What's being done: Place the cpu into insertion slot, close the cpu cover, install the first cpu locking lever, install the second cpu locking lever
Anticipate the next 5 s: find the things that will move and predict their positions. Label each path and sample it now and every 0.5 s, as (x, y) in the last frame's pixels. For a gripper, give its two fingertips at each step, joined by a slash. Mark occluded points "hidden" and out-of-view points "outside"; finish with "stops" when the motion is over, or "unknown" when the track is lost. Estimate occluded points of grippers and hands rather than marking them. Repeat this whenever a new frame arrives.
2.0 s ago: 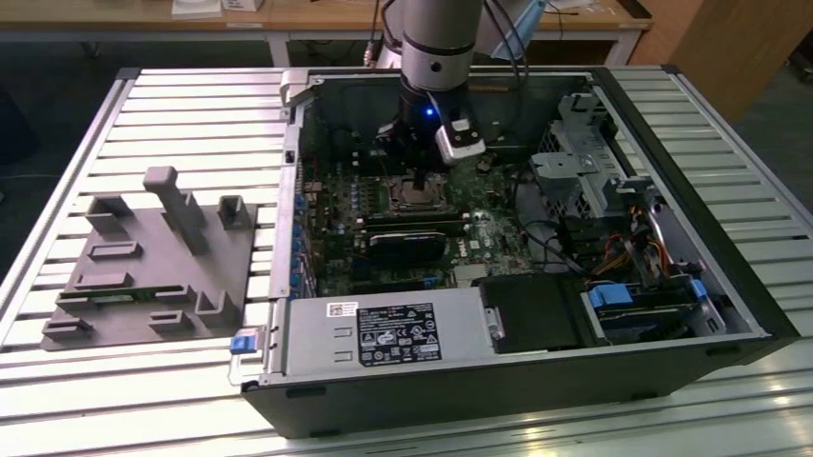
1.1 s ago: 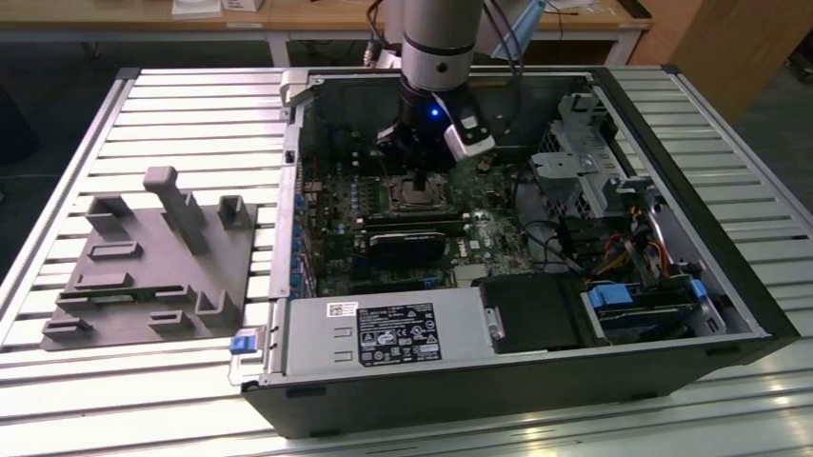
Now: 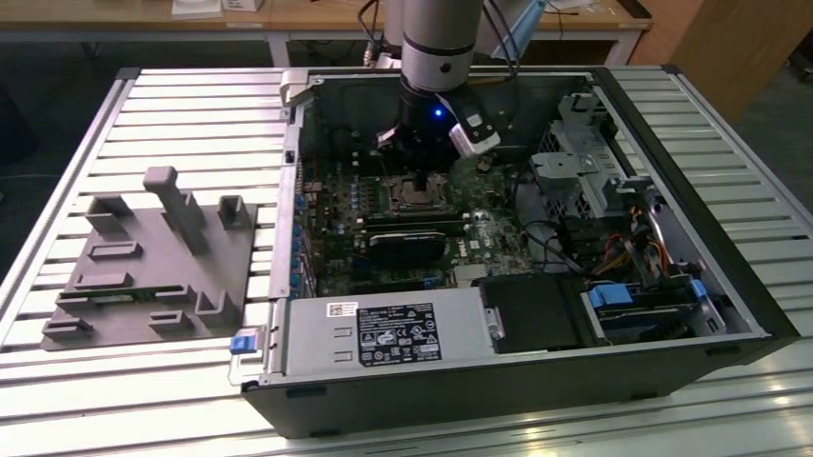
gripper: (419, 192)/(419, 192) (419, 192)/(419, 192) (419, 193)/(419, 193) (421, 193)/(420, 193) (419, 194)/(419, 194) (416, 194)/(416, 194) (416, 194)/(416, 194) (413, 194)/(413, 194) (408, 194)/(407, 194) (404, 196)/(404, 196) (400, 197)/(400, 197)

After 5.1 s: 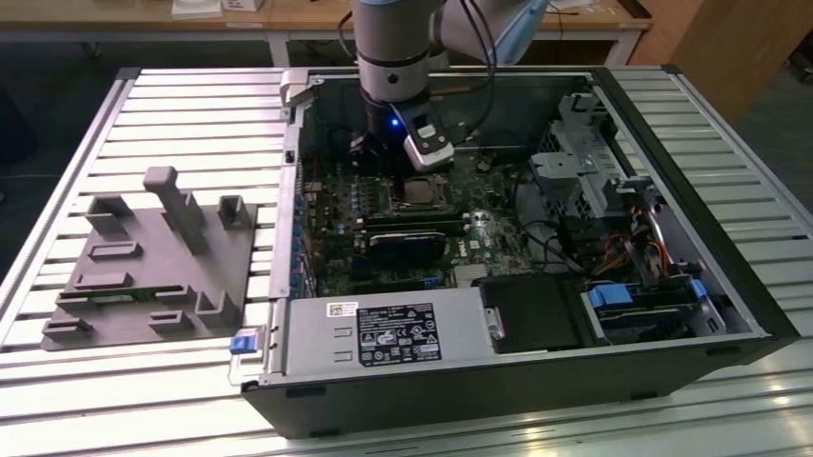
gripper: (400, 197)/(399, 197) (399, 199)/(399, 199) (399, 200)/(398, 200) (399, 200)/(398, 200) (399, 199)/(398, 199) (399, 195)/(399, 195) (399, 191)/(399, 191) (400, 190)/(399, 190) (407, 190)/(406, 190) (416, 190)/(415, 190) (420, 189)/(420, 189)

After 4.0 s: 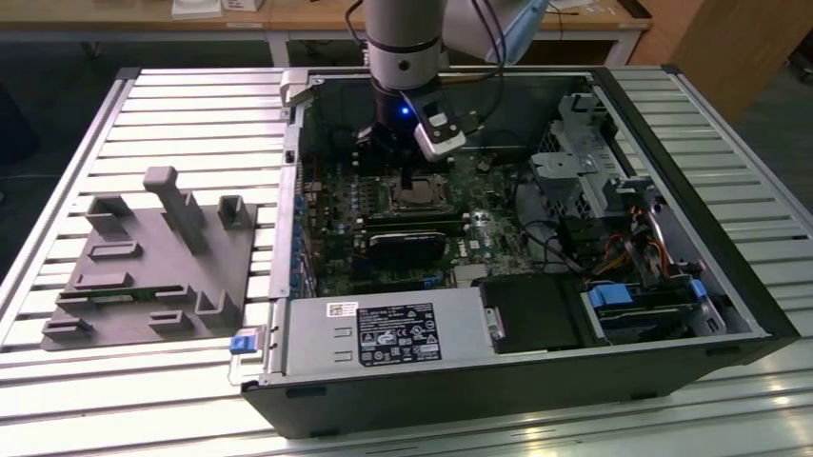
gripper: (407, 190)/(406, 190) (416, 190)/(415, 190) (420, 189)/(420, 189) (421, 189)/(421, 189) (421, 189)/(421, 189) (421, 189)/(421, 189) (422, 183)/(422, 183) (423, 177)/(422, 177) stops

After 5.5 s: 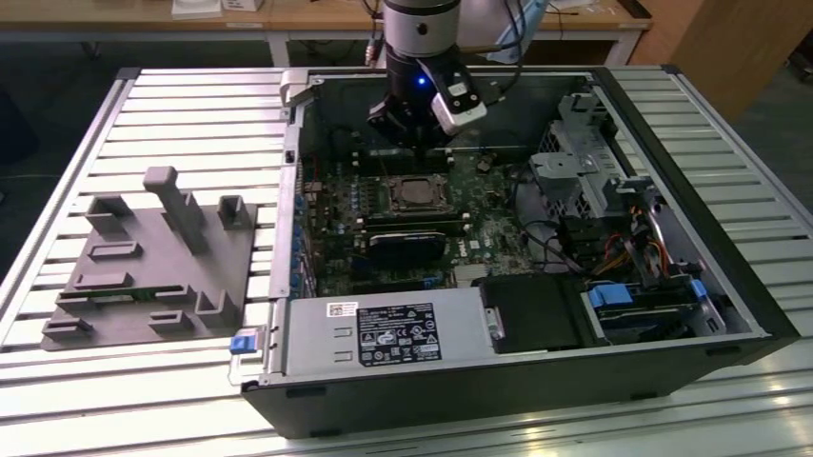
gripper: (420, 172)/(419, 172) (415, 173)/(414, 173) (407, 173)/(407, 173) (396, 174)/(396, 174) (387, 175)/(386, 175) (381, 173)/(380, 173) (375, 169)/(374, 169) (371, 164)/(371, 164) (370, 159)/(369, 159) stops

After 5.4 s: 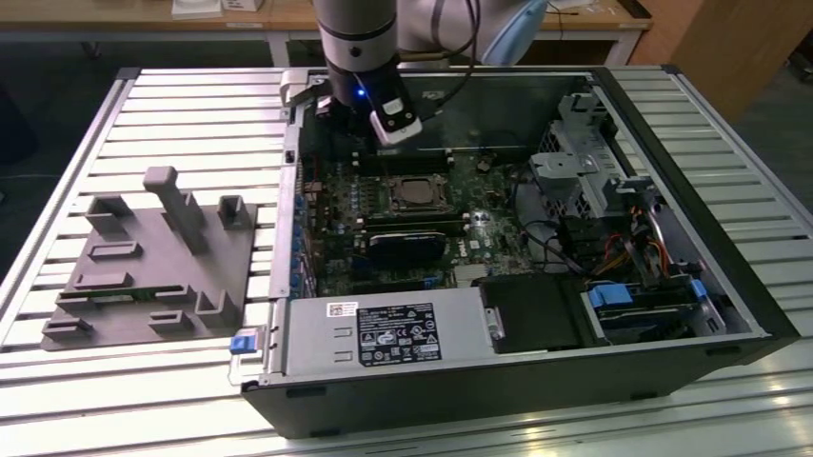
metal cpu locking lever: (384, 165) (391, 163) (406, 167) stops
gripper: (373, 155)/(373, 155) (383, 155)/(382, 155) (393, 155)/(393, 155) (399, 154)/(399, 154) (399, 155)/(399, 155) (401, 156)/(401, 156) (405, 157)/(405, 157) (409, 157)/(409, 157) stops

